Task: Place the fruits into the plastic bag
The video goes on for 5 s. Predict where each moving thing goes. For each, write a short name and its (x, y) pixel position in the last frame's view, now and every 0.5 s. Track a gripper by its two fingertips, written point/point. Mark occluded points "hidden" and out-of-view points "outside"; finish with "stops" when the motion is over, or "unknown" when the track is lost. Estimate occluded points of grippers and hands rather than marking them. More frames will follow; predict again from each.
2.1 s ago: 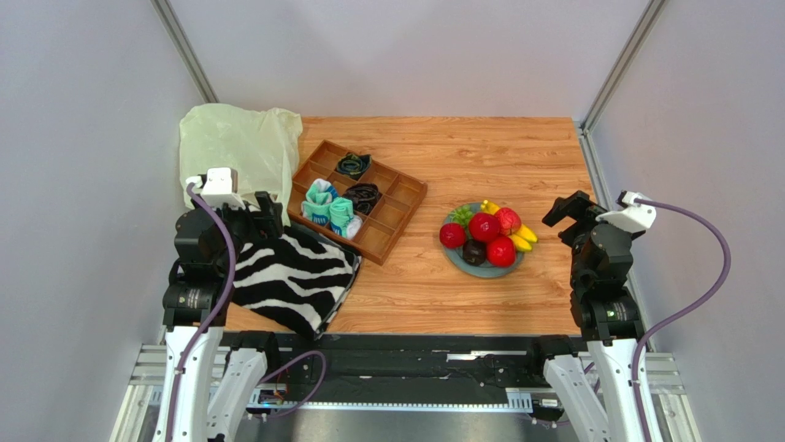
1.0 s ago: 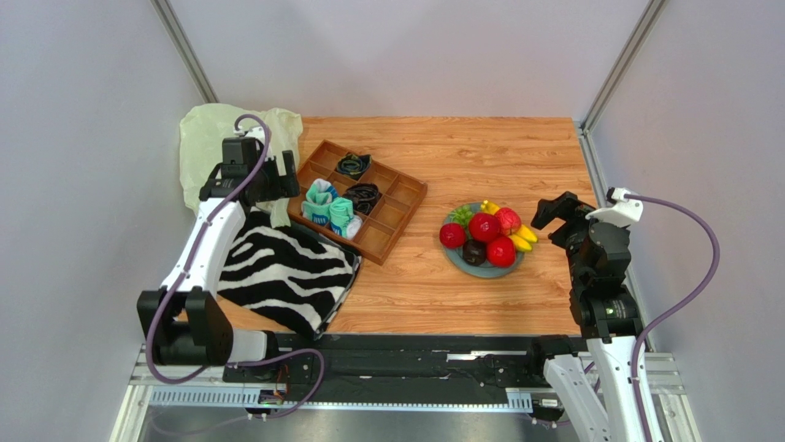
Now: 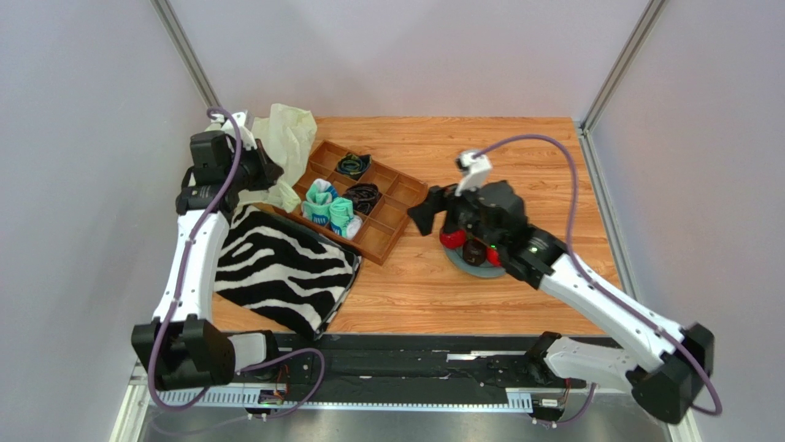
pale green plastic bag: (270, 157) (282, 164) (281, 169) (285, 161) (311, 132) (348, 128) (394, 136) (427, 148) (429, 155) stops
robot's left gripper: (281, 171)/(281, 171) (297, 174)/(297, 174) (303, 173)/(303, 173) (275, 170)/(303, 169) (267, 169)/(298, 168) (278, 172)/(306, 171) (333, 175)/(359, 186) (373, 171)/(399, 189) (371, 199)/(395, 213) (388, 212)/(409, 224) (386, 209)/(406, 218)
robot's right gripper: (409, 211)/(439, 202) (321, 219)/(345, 198) (297, 216)/(317, 196) (315, 163)/(315, 163) (385, 82)/(385, 82) (453, 113)/(453, 113) (495, 130)/(495, 130) (515, 140)/(515, 140) (518, 150)/(518, 150) stops

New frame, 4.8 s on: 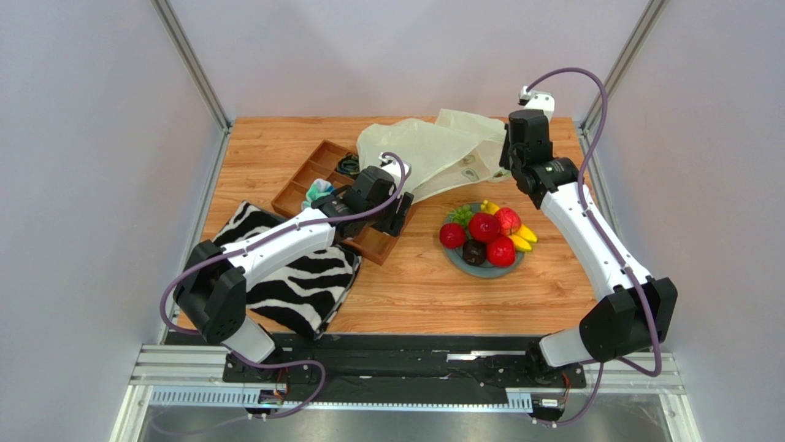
robot's left gripper: (382, 213)/(404, 223) (397, 220)/(397, 220) (384, 165)/(384, 165) (382, 168)/(382, 168) (373, 162)/(373, 162) (372, 167)/(372, 167) stops
robot's right gripper: (515, 152)/(515, 152) (515, 153)/(515, 153) (515, 157)/(515, 157) (493, 159)/(523, 162) (489, 168)/(525, 172) (497, 222)/(531, 226) (482, 236)/(513, 242) (474, 225)/(504, 232) (473, 224)/(503, 232) (473, 222)/(498, 229) (475, 220)/(498, 227)

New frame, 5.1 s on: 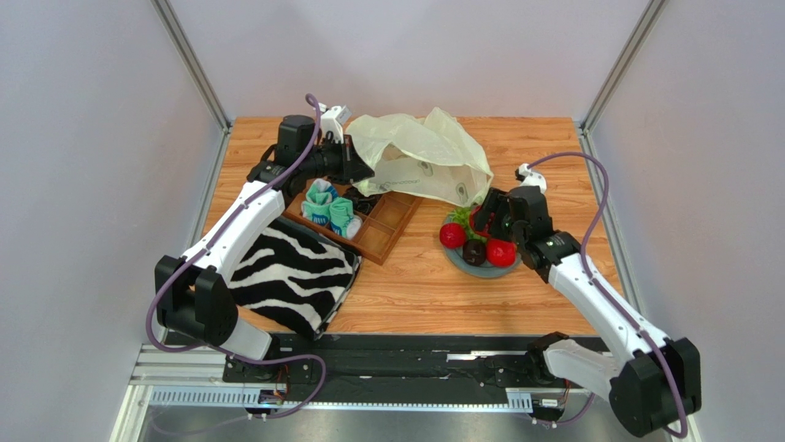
red apple: (483, 220) (461, 220) (418, 189) (408, 165) hidden (422, 158) hidden (412, 145) stops
robot's right gripper: (474, 217)/(498, 224) (454, 220)/(477, 222) (408, 189)/(431, 189) (395, 164)/(419, 166) (407, 141)/(431, 146) (415, 151)/(441, 157) (407, 155)/(436, 159) (397, 166)/(425, 165) (398, 181)/(427, 176) (471, 187)/(502, 191) (506, 218)/(536, 230)

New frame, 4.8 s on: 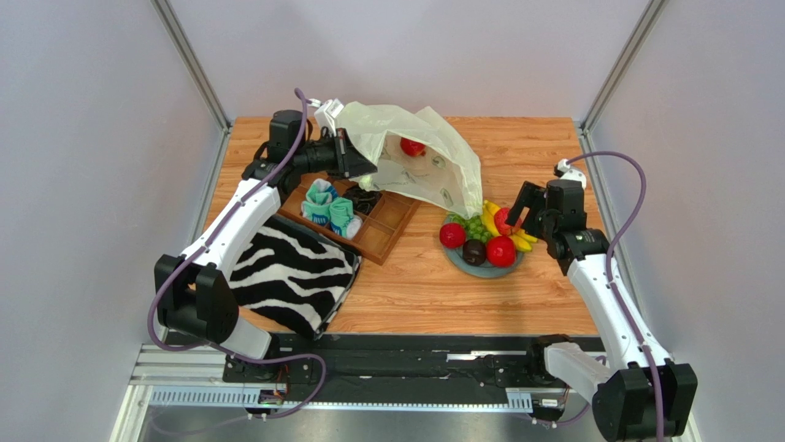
pinkish-red apple: (507, 221) (507, 221) (507, 221) (507, 221) (506, 220) (502, 204) (449, 186) hidden hidden hidden hidden
robot's right gripper: (509, 213)/(539, 224) (500, 225)/(531, 234) (497, 224)/(526, 230) (494, 222)/(522, 226) (495, 222)/(518, 225) (495, 209)/(519, 210) (440, 191)/(464, 187) (414, 178)/(436, 174) (412, 172)/(433, 170) (405, 169)/(433, 168) (402, 168)/(430, 167)

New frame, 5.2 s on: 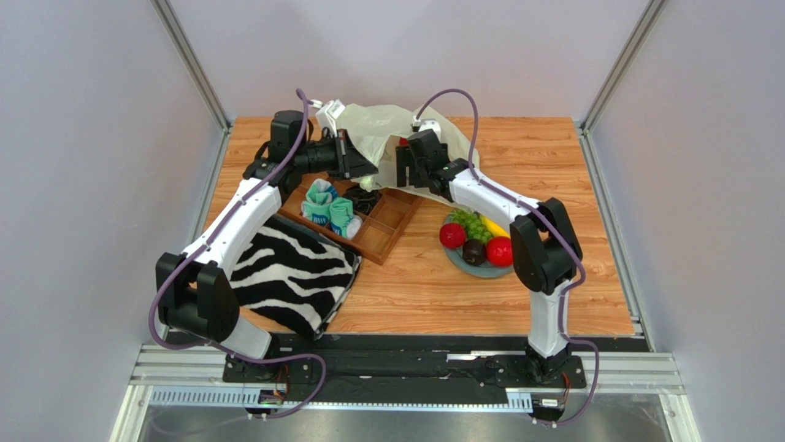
small red apple: (453, 236) (453, 236) (453, 236) (453, 236) (453, 236) (453, 236) (453, 236) hidden (410, 165) hidden hidden
robot's right gripper: (402, 177)/(429, 175) (402, 181)/(432, 176) (429, 232)/(458, 228) (436, 240)/(466, 236) (437, 238)/(467, 234) (442, 238)/(464, 234) (439, 237)/(461, 233) (420, 208)/(443, 203) (407, 174)/(429, 170) (418, 162)/(439, 161) (411, 168)/(438, 167)

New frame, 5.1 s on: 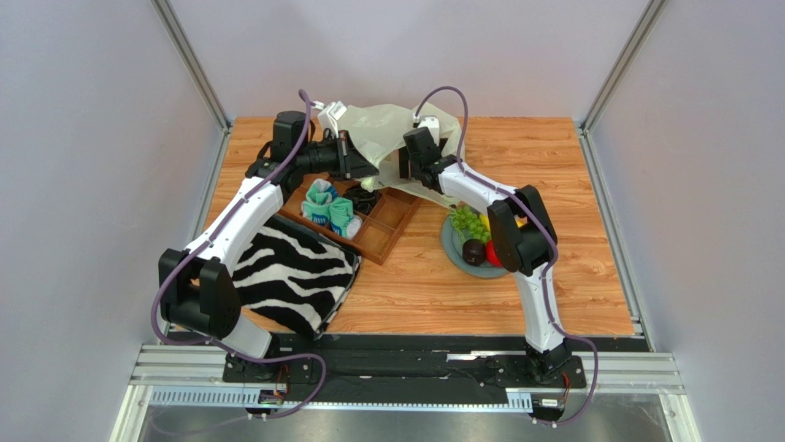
bright red round fruit: (500, 252) (500, 252) (500, 252) (500, 252) (500, 252) (500, 252) (502, 252) (504, 252) (506, 249) (462, 208) (422, 189)
robot's right gripper: (411, 168)/(438, 167) (410, 172)/(436, 171) (404, 177)/(432, 172) (458, 195)/(488, 194) (495, 240)/(525, 242) (487, 245)/(518, 248) (485, 245)/(515, 248) (491, 247)/(514, 249) (492, 245)/(517, 247) (446, 201)/(469, 201) (403, 173)/(425, 171)

